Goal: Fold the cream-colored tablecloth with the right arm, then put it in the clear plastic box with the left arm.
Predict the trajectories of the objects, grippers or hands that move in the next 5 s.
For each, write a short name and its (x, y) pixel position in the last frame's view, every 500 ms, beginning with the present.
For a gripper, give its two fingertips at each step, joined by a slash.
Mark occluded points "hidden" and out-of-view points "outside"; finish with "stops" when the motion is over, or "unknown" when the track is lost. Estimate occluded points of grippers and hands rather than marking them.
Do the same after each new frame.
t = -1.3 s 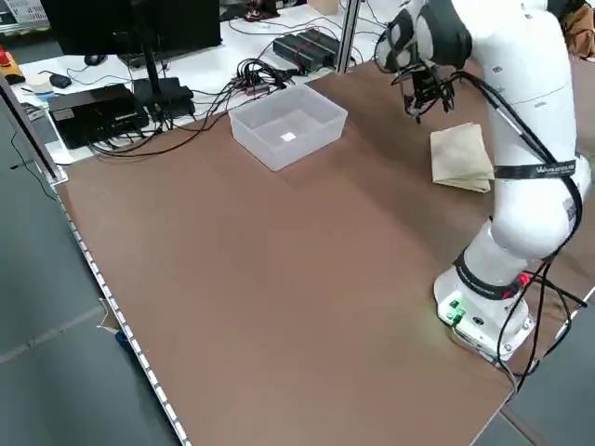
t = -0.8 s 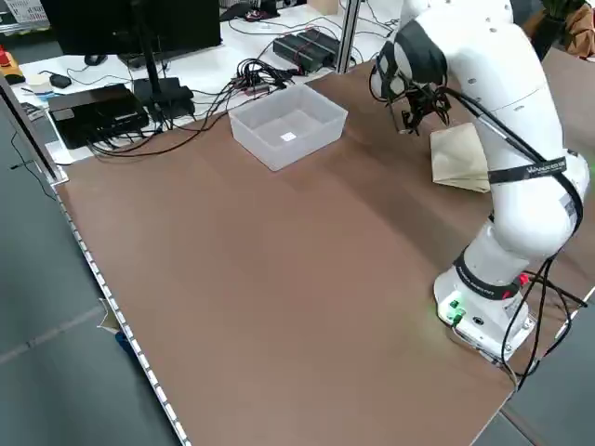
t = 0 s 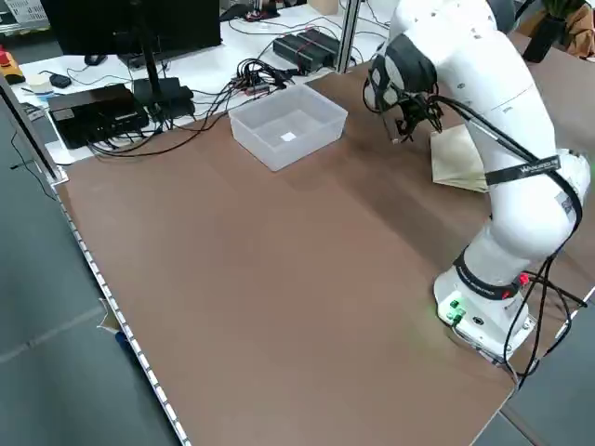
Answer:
cream-colored tablecloth: (461, 158) (461, 158) (464, 160) (467, 163) (470, 166) (442, 140) (407, 119) (362, 106) (331, 94) (314, 94) (302, 107)
black robot gripper: (411, 140)/(440, 132) (424, 144)/(452, 137) (433, 145)/(454, 139) (440, 144)/(454, 142) (448, 144)/(454, 144) (432, 110)/(438, 110) (408, 84)/(413, 84) (370, 70)/(375, 70) (345, 61)/(349, 61) (329, 65)/(333, 65) (314, 80)/(318, 80)

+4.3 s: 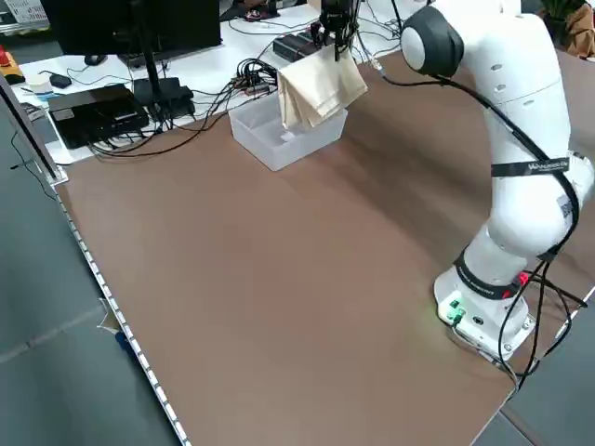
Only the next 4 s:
cream-colored tablecloth: (319, 88) (307, 102) (302, 115) (305, 126) (297, 126) (290, 127) stops
black robot gripper: (335, 59)/(338, 59) (320, 74)/(324, 74) (308, 84)/(317, 84) (300, 81)/(320, 81) (297, 55)/(322, 53) (294, 29)/(324, 25) (303, 20)/(334, 15) (321, 23)/(351, 16) (335, 25)/(364, 18)

